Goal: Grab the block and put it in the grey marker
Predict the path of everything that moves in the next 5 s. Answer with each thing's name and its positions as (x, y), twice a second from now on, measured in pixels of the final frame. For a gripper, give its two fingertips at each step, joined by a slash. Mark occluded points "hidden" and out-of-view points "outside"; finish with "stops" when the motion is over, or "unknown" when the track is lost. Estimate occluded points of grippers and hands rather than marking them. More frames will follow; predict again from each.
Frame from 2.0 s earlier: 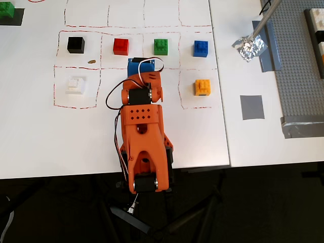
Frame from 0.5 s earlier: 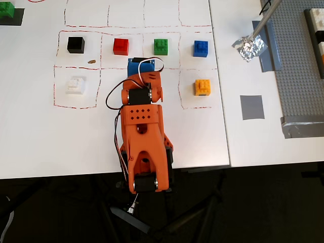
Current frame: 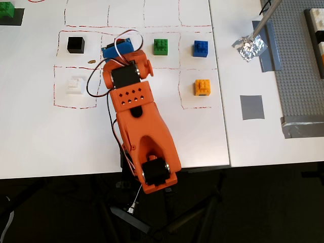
gripper: (119, 59)/(119, 59) (79, 75)/(79, 75) (76, 92)/(79, 80) (78, 97)/(80, 73) (84, 100)/(86, 76) (88, 101)/(89, 80) (89, 96)/(90, 80) (89, 95)/(90, 83) (77, 84)/(82, 71) (104, 71)/(118, 63) (163, 82)/(178, 77)

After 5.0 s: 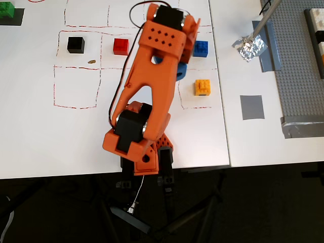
gripper: (163, 82)/(178, 77) (205, 103)/(220, 102) (238, 106)/(252, 106) (239, 112)/(252, 113) (243, 113)/(262, 114) (239, 112)/(268, 114) (209, 96)/(223, 94) (162, 90)/(162, 90) (140, 80)/(140, 80) (140, 72)/(140, 72) (140, 67)/(140, 67)

